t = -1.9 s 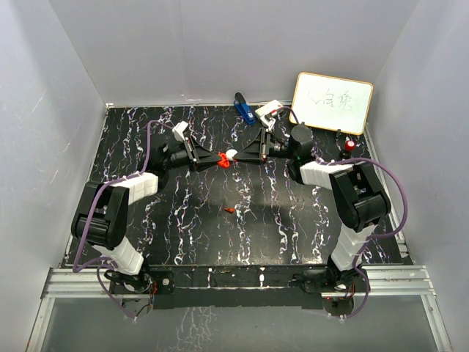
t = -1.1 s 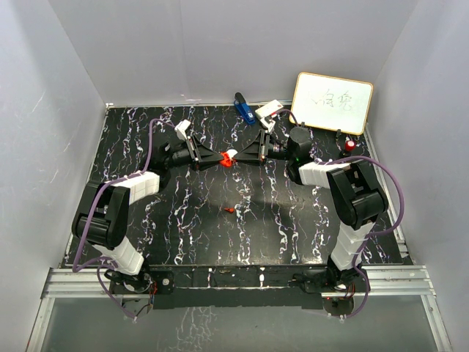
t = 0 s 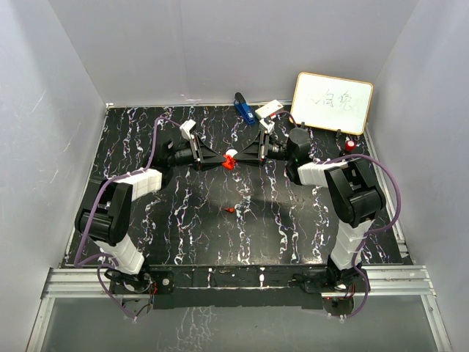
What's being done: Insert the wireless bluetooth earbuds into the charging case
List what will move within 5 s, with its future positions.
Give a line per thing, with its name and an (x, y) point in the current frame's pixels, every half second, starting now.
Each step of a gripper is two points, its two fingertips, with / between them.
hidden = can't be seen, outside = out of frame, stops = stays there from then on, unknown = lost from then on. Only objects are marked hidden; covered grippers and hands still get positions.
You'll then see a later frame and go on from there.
red charging case: (229, 162) (229, 162) (229, 161) (229, 161) (229, 161) (229, 161) (229, 161) (226, 160) (221, 160) (220, 164) (216, 167)
red earbud: (233, 160) (233, 160) (233, 161) (233, 161) (234, 161) (236, 172) (239, 196) stops
robot's left gripper: (226, 162)/(226, 160) (227, 162)/(227, 160) (227, 161)/(227, 160) (227, 160)/(227, 159) (227, 160)/(228, 158) (227, 160)/(227, 158) (227, 160)/(227, 158) (225, 160)/(225, 159) (219, 159)/(219, 158) (217, 164)/(216, 162) (213, 167)/(212, 165)
robot's right gripper: (234, 158)/(234, 159) (234, 158)/(234, 159) (234, 158)/(234, 159) (234, 159)/(234, 159) (234, 158)/(234, 159) (234, 158)/(234, 160) (234, 157)/(234, 159) (242, 152)/(243, 154) (247, 176)/(254, 174) (234, 194)/(245, 192) (238, 196)/(248, 196)

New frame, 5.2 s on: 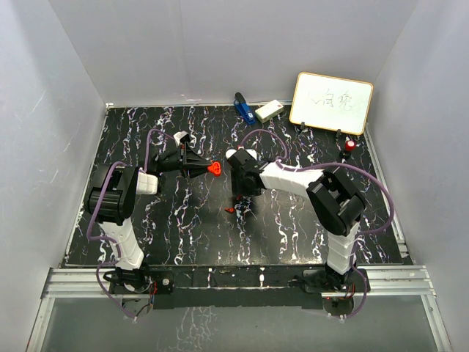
red earbud: (240, 195) (240, 195) (240, 197) (240, 197) (240, 197) (240, 197) (240, 197) (240, 197) (240, 197) (248, 190) hidden
robot's right gripper: (236, 196)/(246, 195) (235, 194)/(244, 194) (238, 194)/(243, 194) (239, 194)/(242, 194) (239, 195)/(242, 194) (239, 195)/(243, 194) (239, 194)/(242, 194) (239, 194)/(242, 194) (239, 194)/(242, 194) (247, 191)/(249, 191) (245, 158)/(247, 157)

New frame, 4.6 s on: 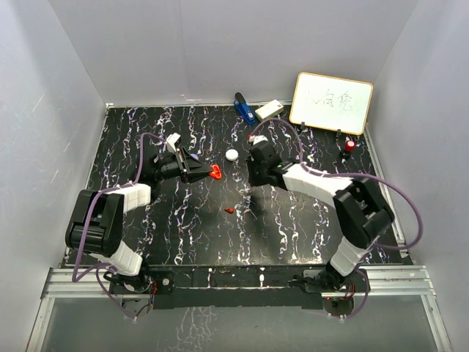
red charging case: (215, 172) (219, 174) (221, 173) (221, 173) (221, 173) (221, 172) stops
red earbud: (251, 188) hidden (238, 153) (237, 149) (237, 150) (236, 155) (236, 155) (235, 157) (230, 161) (228, 164) (227, 164)
robot's left gripper: (213, 172)/(213, 170) (217, 174)/(217, 172) (219, 173)/(219, 172) (219, 173)/(219, 172) (219, 173)/(219, 172) (219, 172)/(220, 170) stops
robot's right gripper: (249, 181)/(251, 180) (244, 155)/(245, 155) (238, 151)/(239, 150) (237, 149)/(238, 148) (237, 150)/(238, 149) (235, 153)/(237, 152) (236, 154)/(238, 153) (234, 156)/(235, 155) (229, 161)/(230, 160) (227, 164)/(228, 163) (226, 164)/(227, 163)

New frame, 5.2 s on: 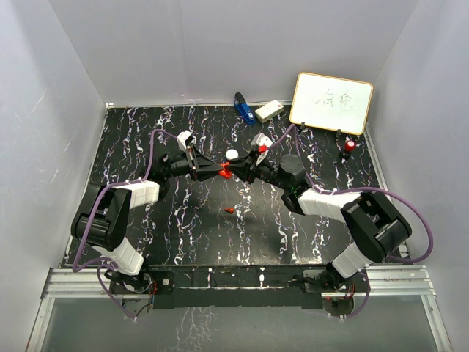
red charging case: (225, 172) (226, 172) (226, 172) (226, 171) (226, 169) (226, 167) (224, 163) (216, 159) (211, 160) stops
red earbud: (227, 164) (227, 163) (227, 162) (227, 162) (226, 162) (226, 162) (224, 160) (216, 155) (212, 156) stops
robot's left gripper: (223, 171)/(223, 169) (223, 171)/(224, 169) (223, 171)/(224, 169) (224, 170)/(224, 168) (224, 168)/(224, 166) (224, 165)/(223, 163) (224, 165)/(223, 163) (213, 159)/(212, 157) (209, 161)/(208, 159) stops
robot's right gripper: (226, 164)/(227, 162) (226, 163)/(227, 161) (227, 162)/(228, 160) (227, 162)/(228, 160) (227, 161)/(228, 160) (226, 160)/(232, 153) (236, 144)/(246, 138) (233, 204)/(241, 199) (230, 218)/(241, 211) (229, 210)/(241, 204) (237, 203)/(249, 198)

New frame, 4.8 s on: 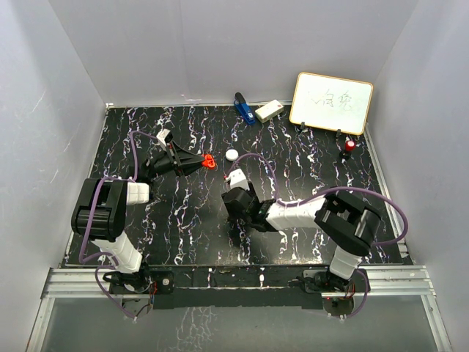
robot's right gripper: (233, 206)/(245, 201) (247, 194)/(258, 190) (243, 196)/(253, 191) (234, 195)/(244, 191) (235, 201)/(243, 196) (236, 200)/(245, 194) (236, 183)/(246, 178) (244, 195)/(253, 191) (245, 197)/(251, 194) (247, 196)/(251, 194) (248, 194)/(249, 193)

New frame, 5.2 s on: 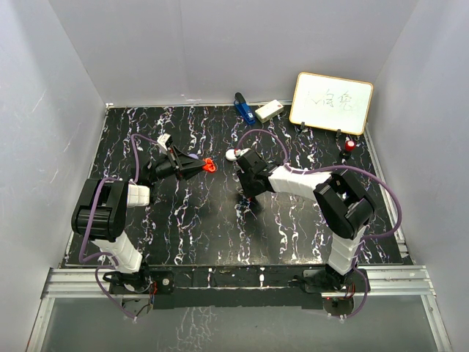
robot's right gripper: (247, 194)/(250, 193) (246, 195)/(252, 193) (251, 199)/(258, 197) (250, 198)/(257, 195) (247, 197)/(252, 194) (249, 195)/(252, 193) (248, 196)/(252, 193) (250, 194)/(252, 193) (248, 192)/(250, 191) (238, 158)/(240, 157) (230, 153)/(232, 151)

